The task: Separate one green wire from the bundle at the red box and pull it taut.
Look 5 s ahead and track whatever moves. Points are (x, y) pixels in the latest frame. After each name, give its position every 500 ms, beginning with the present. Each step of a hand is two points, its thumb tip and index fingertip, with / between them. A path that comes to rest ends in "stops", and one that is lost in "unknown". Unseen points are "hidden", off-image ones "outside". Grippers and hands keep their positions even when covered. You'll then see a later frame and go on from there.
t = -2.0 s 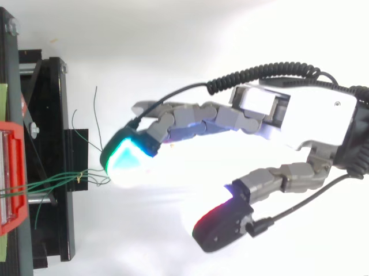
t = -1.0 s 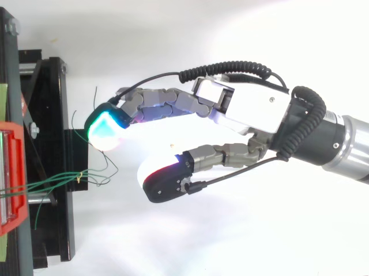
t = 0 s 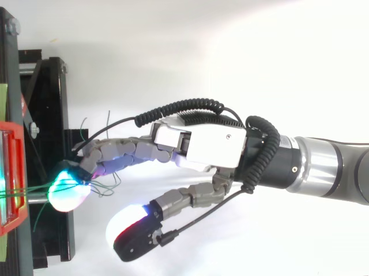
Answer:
green wire: (62, 189) (62, 195) (62, 192) (64, 188) (67, 183) (69, 180) (72, 177) (72, 177) (70, 179) (67, 185) (65, 193)
green wire bundle: (74, 179) (76, 187) (76, 184) (78, 179) (78, 171) (75, 167) (77, 163) (77, 164) (76, 164) (75, 171) (76, 181)
robot hand: (114, 249)/(62, 209) (107, 260)/(62, 223) (104, 251)/(65, 219) (103, 239)/(72, 213) (104, 227)/(81, 205) (104, 219)/(83, 198) (100, 214)/(85, 197) (102, 211)/(89, 196) (100, 204)/(86, 191) (95, 213)/(80, 197) (88, 233)/(75, 214)

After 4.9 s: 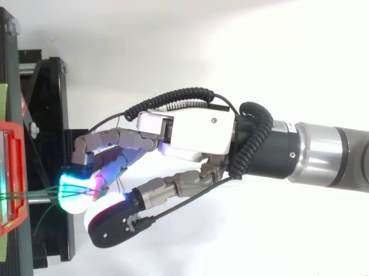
green wire: (65, 193) (66, 193) (67, 193) (71, 183) (67, 180) (65, 181) (65, 185) (65, 183) (65, 181) (66, 182) (67, 179)
green wire bundle: (76, 181) (77, 181) (77, 181) (77, 172) (71, 167) (70, 168) (70, 171) (69, 169) (70, 167) (71, 169) (71, 164)
robot hand: (89, 233)/(74, 212) (84, 229)/(77, 219) (86, 243)/(81, 225) (82, 224)/(81, 212) (83, 210)/(70, 198) (77, 214)/(63, 203) (72, 220)/(60, 210) (76, 208)/(67, 202) (77, 200)/(71, 197) (75, 200)/(74, 202) (74, 195)/(72, 199)

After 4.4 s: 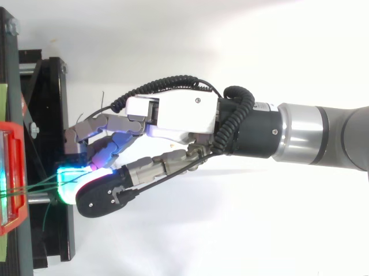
green wire: (66, 183) (67, 180) (69, 175) (69, 171) (68, 175) (70, 174) (74, 169) (76, 165) (79, 165) (77, 174) (75, 184)
green wire bundle: (71, 170) (71, 165) (71, 160) (71, 156) (71, 160) (72, 161) (73, 160) (68, 157) (67, 157) (67, 162) (68, 169)
robot hand: (76, 201)/(74, 203) (74, 196)/(72, 200) (74, 189)/(72, 194) (71, 182)/(72, 187) (64, 189)/(67, 194) (67, 177)/(72, 189) (78, 152)/(85, 176) (78, 148)/(77, 160) (76, 144)/(77, 153) (72, 161)/(75, 162) (70, 181)/(75, 174)

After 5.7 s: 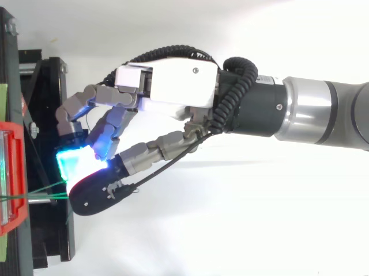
green wire: (76, 194) (75, 194) (74, 195) (75, 196) (76, 196) (78, 195) (78, 201) (84, 194) (87, 184) (91, 177) (92, 178)
robot hand: (69, 199)/(80, 187) (73, 198)/(83, 187) (75, 202)/(84, 189) (77, 201)/(86, 189) (76, 193)/(89, 188) (78, 190)/(93, 187) (78, 204)/(92, 197) (89, 201)/(105, 195) (100, 209)/(109, 195) (103, 208)/(111, 195) (100, 204)/(112, 197)

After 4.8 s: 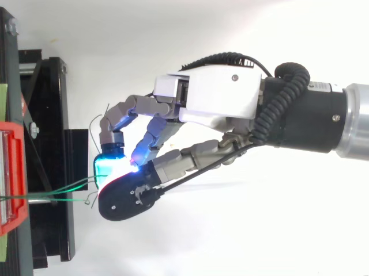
green wire: (92, 177) (92, 178) (92, 179) (92, 179) (94, 179) (98, 177) (103, 179) (102, 188) (100, 192) stops
robot hand: (99, 201)/(112, 196) (101, 209)/(111, 198) (92, 196)/(110, 198) (98, 203)/(110, 198) (95, 199)/(111, 199) (97, 195)/(116, 197) (114, 190)/(130, 195) (119, 200)/(127, 203) (117, 205)/(124, 208) stops

